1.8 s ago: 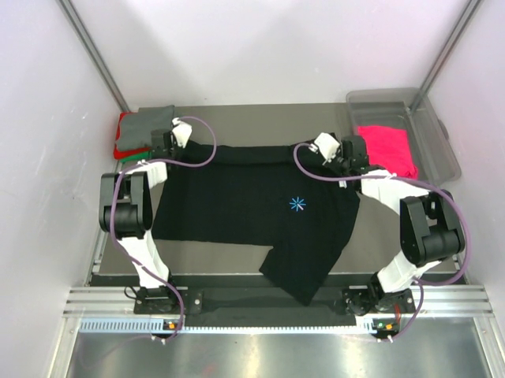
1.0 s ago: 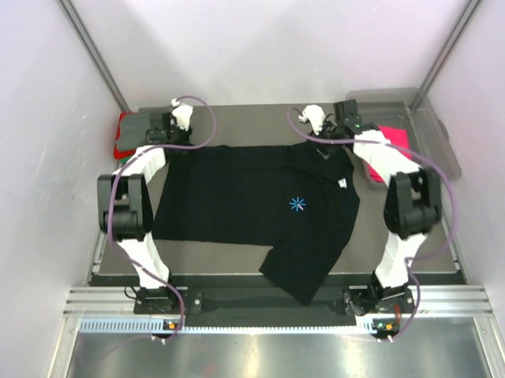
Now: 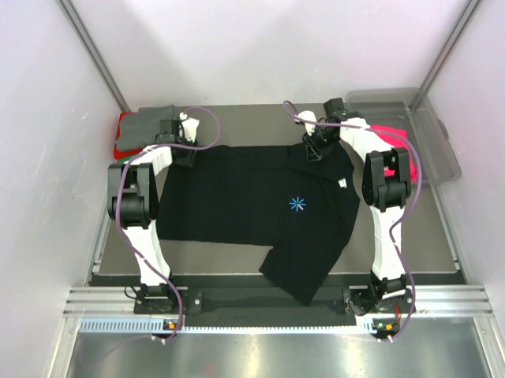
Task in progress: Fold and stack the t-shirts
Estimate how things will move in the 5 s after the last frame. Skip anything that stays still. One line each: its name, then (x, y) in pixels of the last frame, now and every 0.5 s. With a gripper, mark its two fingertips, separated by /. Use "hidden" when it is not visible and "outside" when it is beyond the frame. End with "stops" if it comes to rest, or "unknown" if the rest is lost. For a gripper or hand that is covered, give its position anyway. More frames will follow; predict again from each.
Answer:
robot's left gripper: (185, 159)/(194, 161) (184, 159)/(193, 162) (183, 157)/(192, 160) (184, 144)/(194, 147) (187, 154)/(195, 157) (186, 155)/(195, 157) (186, 155)/(195, 158) (186, 155)/(195, 158) (185, 158)/(194, 161) (186, 131)/(198, 135) (186, 150)/(199, 158)
robot's right gripper: (309, 160)/(311, 157) (308, 167)/(308, 166) (292, 195)/(295, 188) (317, 132)/(323, 127) (332, 142)/(338, 138) (337, 150)/(342, 147) (340, 148)/(341, 148) (347, 147)/(347, 147) (352, 147)/(354, 146) (338, 150)/(348, 143) (330, 188)/(337, 178)

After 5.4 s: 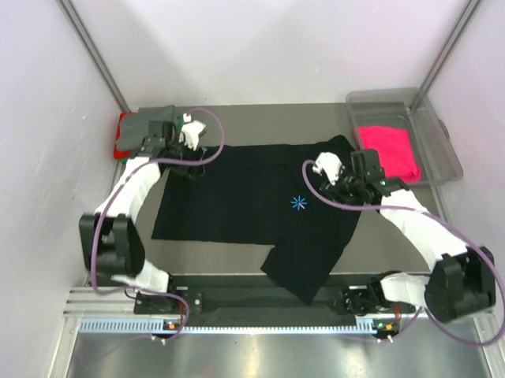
robot's left gripper: (190, 164)/(203, 171) (187, 136)/(202, 145) (178, 140)/(192, 149) (180, 142)/(189, 149) (184, 147)/(184, 147) (183, 140)/(183, 140) (174, 131)/(186, 137) (192, 114)/(208, 124) (174, 172)/(190, 180) (168, 171)/(184, 179) (166, 171)/(182, 178)
robot's right gripper: (331, 198)/(338, 186) (327, 133)/(338, 125) (323, 136)/(335, 130) (329, 146)/(341, 141) (335, 143)/(336, 143) (334, 135)/(334, 135) (331, 136)/(341, 131) (326, 144)/(335, 132) (324, 261)/(321, 247) (313, 275)/(307, 264) (313, 282)/(307, 271)

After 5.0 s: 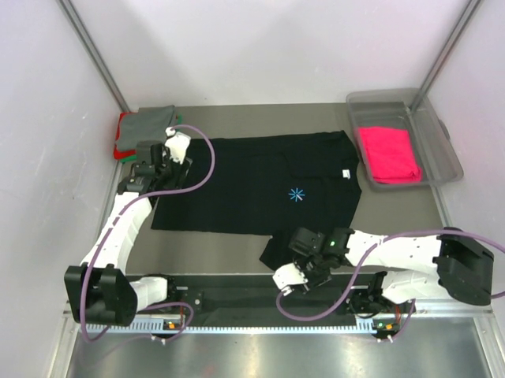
black t-shirt: (268, 195) (268, 195) (268, 195) (267, 194) (267, 193) (267, 191) (265, 186) (264, 177) (264, 170) stops
robot's left gripper: (166, 171)/(182, 178) (165, 172)/(181, 178) (164, 197)/(177, 206) (159, 222)/(169, 227) (156, 224)/(166, 230) (160, 226)/(160, 226) (162, 215)/(162, 215) (165, 197)/(165, 197) (170, 175)/(170, 175) stops
robot's right gripper: (313, 281)/(306, 271) (307, 272)/(306, 271) (308, 260)/(307, 260) (308, 259)/(308, 258) (306, 255)/(306, 255) (306, 251)/(305, 250) (311, 223)/(311, 222) (318, 178)/(319, 177) (310, 143)/(310, 142) (310, 138)/(311, 137) (311, 134)/(311, 133)

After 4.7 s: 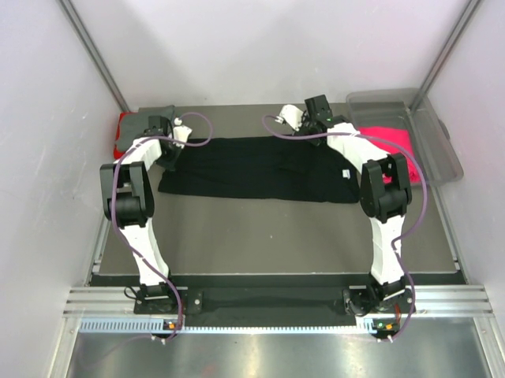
robot's left gripper: (172, 169)/(172, 169) (169, 170)/(172, 172) (175, 153)/(179, 155) (185, 184)/(187, 184) (184, 184)/(187, 184) (184, 184)/(187, 185) (184, 184)/(187, 184) (184, 183)/(187, 184) (172, 174)/(180, 182) (169, 193)/(174, 203) (172, 199)/(172, 199)
robot's right gripper: (311, 137)/(312, 136) (310, 132)/(313, 127) (308, 146)/(314, 138) (301, 172)/(306, 165) (300, 178)/(304, 170) (301, 179)/(304, 174) (303, 174)/(304, 174) (286, 136)/(291, 128) (309, 152)/(318, 141) (319, 177)/(329, 164) (319, 183)/(329, 170)

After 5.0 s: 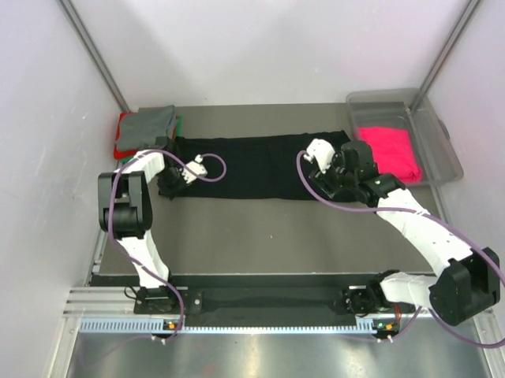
black t-shirt: (264, 167) (264, 167) (264, 167) (264, 167) (264, 167) (264, 167) (263, 168) (262, 178) (260, 184) stops
robot's left gripper: (172, 200)/(172, 200) (164, 224)/(164, 224) (150, 234)/(154, 246) (178, 202)/(186, 207) (162, 187)/(172, 188) (162, 195)/(171, 193) (166, 196)/(166, 196) (161, 221)/(161, 221) (159, 236)/(159, 236) stops
robot's right gripper: (320, 183)/(330, 170) (331, 170)/(342, 159) (328, 167)/(339, 159) (328, 177)/(340, 167) (328, 182)/(339, 173) (327, 184)/(338, 174) (330, 184)/(341, 174) (334, 172)/(346, 163) (330, 157)/(342, 149) (328, 156)/(340, 149) (330, 150)/(331, 150)

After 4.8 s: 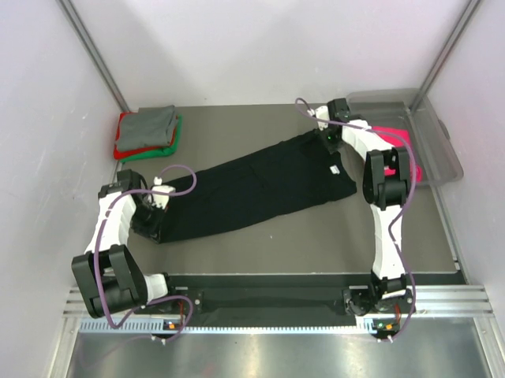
black t-shirt: (260, 185) (259, 183) (254, 181) (252, 180) (252, 180) (252, 180) (254, 188) (256, 193) (259, 193) (265, 192) (271, 192)
robot's left gripper: (158, 241)/(158, 241) (169, 243)/(169, 243) (181, 239)/(186, 244) (200, 235)/(205, 243) (203, 242)/(208, 250) (206, 247)/(206, 247) (217, 261)/(217, 261) (237, 273)/(237, 273) (248, 268)/(248, 268) (275, 262)/(275, 262) (291, 264)/(291, 264)
robot's right gripper: (330, 152)/(333, 151) (324, 139)/(325, 138) (300, 118)/(300, 117) (306, 111)/(318, 100) (345, 99)/(368, 88) (330, 135)/(346, 126) (318, 128)/(331, 121) (316, 139)/(329, 133) (320, 134)/(320, 133) (317, 128)/(318, 127) (310, 107)/(311, 106)

